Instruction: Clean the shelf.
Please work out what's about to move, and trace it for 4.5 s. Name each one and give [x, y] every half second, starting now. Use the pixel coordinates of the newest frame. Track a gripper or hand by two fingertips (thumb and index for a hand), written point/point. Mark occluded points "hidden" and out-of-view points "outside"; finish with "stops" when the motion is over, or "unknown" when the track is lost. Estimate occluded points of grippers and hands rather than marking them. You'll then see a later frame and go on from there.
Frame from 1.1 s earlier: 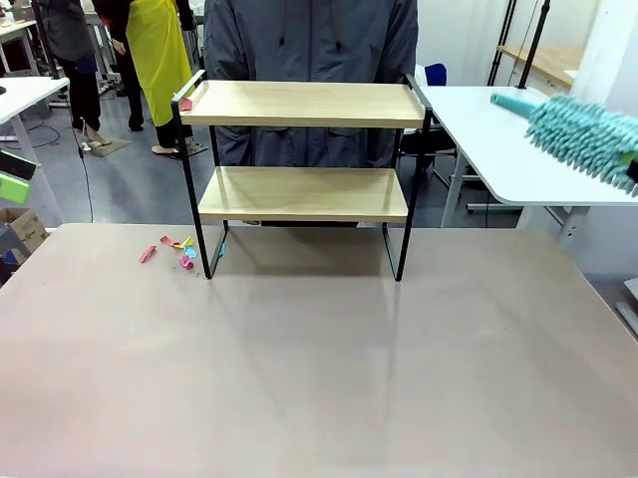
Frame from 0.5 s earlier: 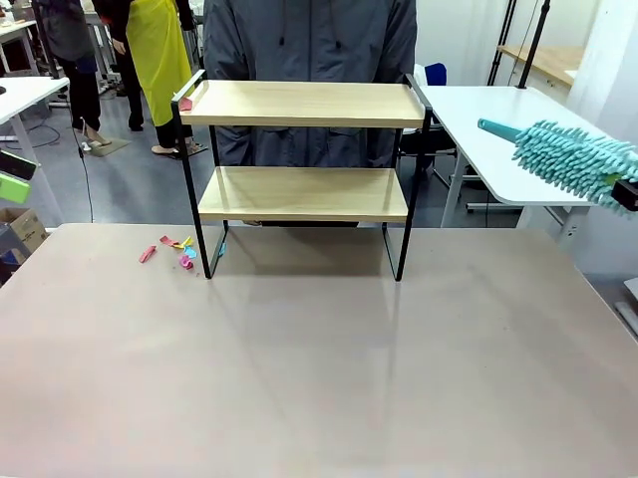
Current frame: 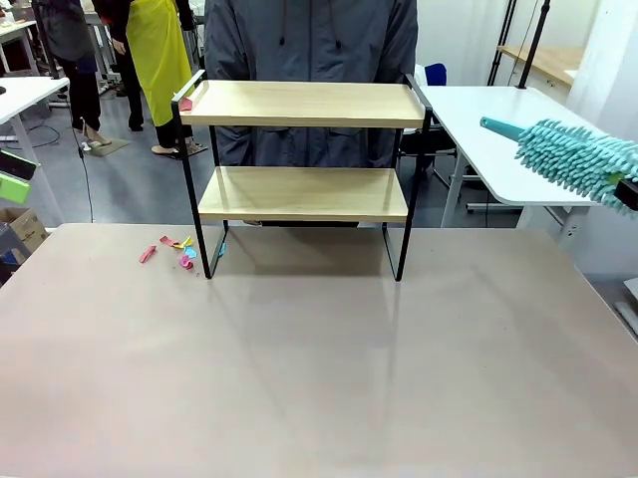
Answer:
human hand: outside [527, 123]/[524, 159] [525, 125]/[517, 153] [522, 126]/[509, 146] stops
robot's right gripper: [618, 174]/[611, 176] [618, 174]/[611, 176] [618, 174]/[611, 176] [624, 174]/[605, 176] [634, 173]/[600, 176] outside outside stops

